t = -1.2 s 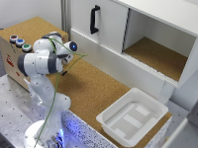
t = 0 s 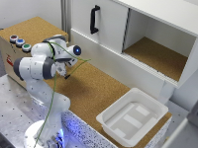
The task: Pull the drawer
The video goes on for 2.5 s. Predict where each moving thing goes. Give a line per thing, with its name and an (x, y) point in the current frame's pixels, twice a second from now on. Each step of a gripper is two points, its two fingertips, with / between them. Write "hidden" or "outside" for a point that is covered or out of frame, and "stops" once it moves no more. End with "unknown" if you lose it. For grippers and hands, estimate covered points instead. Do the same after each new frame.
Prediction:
wooden drawer: (41, 55) (43, 57) (46, 58) (47, 59) (48, 60) (49, 60)
robot gripper: (54, 64)/(55, 66) (56, 65)/(57, 68) (59, 67)/(60, 69) (61, 68)/(61, 70) (62, 68)/(63, 71) (62, 69)/(63, 71)

